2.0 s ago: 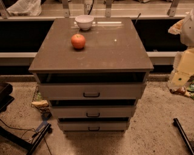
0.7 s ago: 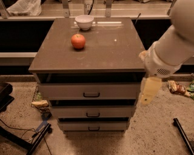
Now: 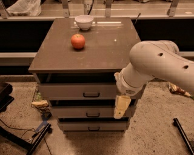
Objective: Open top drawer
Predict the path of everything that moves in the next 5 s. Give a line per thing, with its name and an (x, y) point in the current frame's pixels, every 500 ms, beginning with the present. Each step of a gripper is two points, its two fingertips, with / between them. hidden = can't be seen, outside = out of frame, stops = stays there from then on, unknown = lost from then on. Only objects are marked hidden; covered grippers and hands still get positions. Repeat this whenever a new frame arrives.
gray top drawer: (92, 87) (92, 87) (92, 87) (92, 87) (92, 87) (92, 87) (92, 87) (92, 87) (91, 89) (91, 92) (91, 92)
robot gripper: (118, 118)/(115, 115) (115, 118)/(113, 115) (107, 119)/(106, 115) (101, 121)/(100, 117) (96, 126)/(96, 122) (93, 126)/(93, 122) (93, 127)/(93, 123) (93, 122)/(93, 118) (93, 115)/(92, 111) (93, 111)/(93, 107) (94, 112)/(93, 108)

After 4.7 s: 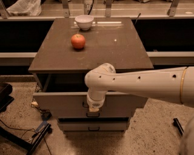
robot gripper: (93, 111)/(93, 107) (94, 112)/(94, 108) (95, 114)/(94, 109) (95, 115)/(95, 110) (96, 115)/(95, 111) (97, 115)/(96, 111) (97, 115)/(96, 111) (101, 102)/(100, 98) (102, 91)/(101, 87) (103, 84)/(102, 80) (105, 86)/(104, 82)

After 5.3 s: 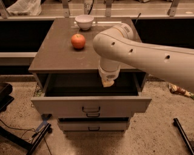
robot gripper: (106, 87)/(105, 83) (108, 88)/(106, 84) (111, 90)/(109, 86) (111, 94)/(110, 90) (110, 97)/(109, 93) (116, 98)/(114, 95) (128, 101)/(125, 97) (127, 100)/(124, 96) (118, 96)/(115, 92) (115, 97)/(112, 93) (116, 99)/(113, 96)

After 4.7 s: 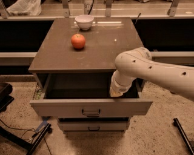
gray top drawer: (91, 95) (91, 96) (91, 98) (91, 99) (91, 100) (91, 100) (91, 100) (91, 101) (91, 104) (91, 105) (91, 106)
robot gripper: (114, 97)/(112, 94) (117, 100)/(114, 97) (119, 104)/(117, 100) (123, 108)/(120, 104) (124, 108)/(121, 104) (119, 104)/(116, 100) (119, 105)/(116, 102) (123, 110)/(120, 107) (129, 115)/(126, 112) (124, 112)/(121, 109) (120, 108)/(117, 105)

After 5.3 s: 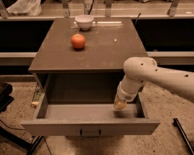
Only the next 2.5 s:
gray top drawer: (91, 106) (91, 107) (91, 108) (90, 111) (90, 113) (90, 113)
robot gripper: (118, 110)/(115, 107) (125, 118)/(122, 114) (129, 124)/(126, 120) (132, 128)/(129, 124) (135, 133)/(132, 128) (134, 133)/(131, 121)

